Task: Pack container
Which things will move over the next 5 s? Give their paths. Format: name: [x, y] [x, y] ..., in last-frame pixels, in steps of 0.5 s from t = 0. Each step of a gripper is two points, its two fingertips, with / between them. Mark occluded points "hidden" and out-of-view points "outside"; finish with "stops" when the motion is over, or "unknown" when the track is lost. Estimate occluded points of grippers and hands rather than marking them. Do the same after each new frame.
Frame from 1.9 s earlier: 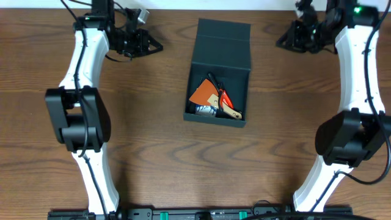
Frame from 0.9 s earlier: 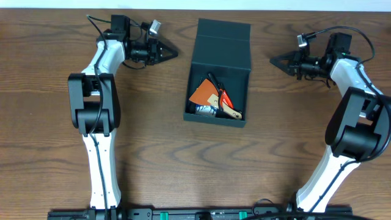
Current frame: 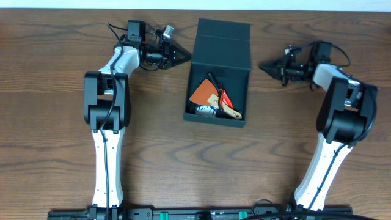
dark green box with hinged lid: [219, 73] [218, 73] [218, 73] [218, 73] [218, 73] [218, 73] [218, 73] [218, 73] [219, 62] [218, 58] [218, 57]
robot's left gripper: [190, 57]/[190, 57] [190, 60]/[190, 60] [190, 62]/[190, 62] [190, 62]/[190, 62] [190, 62]/[190, 62] [190, 62]/[190, 62] [190, 62]/[190, 61] [191, 54]/[191, 53] [192, 42]/[192, 42] [192, 41]/[192, 41] [193, 33]/[193, 33]
robot's right gripper: [260, 65]/[260, 65] [250, 56]/[250, 56] [249, 58]/[249, 58] [250, 49]/[250, 49] [258, 52]/[258, 52] [255, 60]/[255, 60] [241, 64]/[241, 64] [241, 61]/[241, 61] [241, 54]/[241, 54] [243, 42]/[243, 42] [245, 31]/[245, 31]

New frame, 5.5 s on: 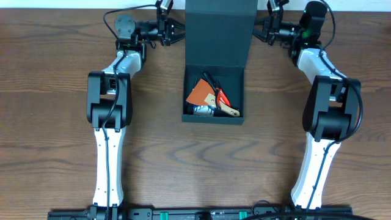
dark green box with hinged lid: [218, 56] [218, 57] [219, 59] [217, 76] [214, 94] stops
robot's left gripper: [192, 29]/[192, 29] [193, 29]/[193, 29] [201, 32]/[201, 32] [200, 19]/[200, 19] [197, 16]/[197, 16] [177, 8]/[177, 8] outside outside stops
robot's right gripper: [244, 25]/[244, 25] [241, 24]/[241, 24] [241, 22]/[241, 22] [229, 25]/[229, 25] [225, 26]/[225, 26] [229, 23]/[228, 25] outside outside outside outside outside/[252, 5]

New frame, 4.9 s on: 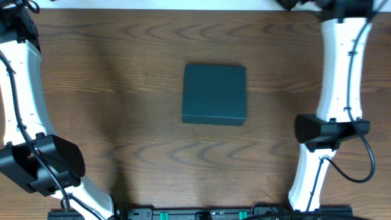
robot's right gripper: outside [222, 38]/[237, 34] [227, 79]/[227, 79] [223, 80]/[227, 79] [206, 53]/[235, 46] [206, 38]/[235, 31] [206, 38]/[235, 31] [207, 36]/[237, 29] outside [340, 53]/outside [297, 92]/[348, 82]

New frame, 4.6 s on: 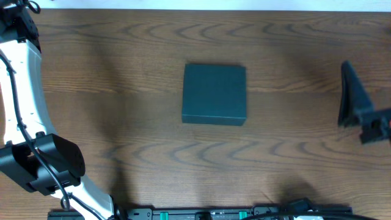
robot's right gripper: [342, 62]/outside [289, 98]/[336, 89] [288, 111]/[329, 107] [278, 118]/[313, 115] [275, 120]/[309, 117] [278, 120]/[311, 120] [278, 121]/[312, 120] [275, 122]/[309, 120] stops

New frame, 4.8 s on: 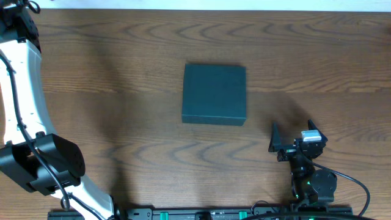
robot's left gripper: outside outside outside outside/[34, 30] [41, 113]/[73, 93] [68, 127]/[96, 111] [75, 130]/[102, 116] [76, 131]/[102, 117] [86, 129]/[115, 120] [89, 127]/[121, 122] [91, 125]/[124, 123]

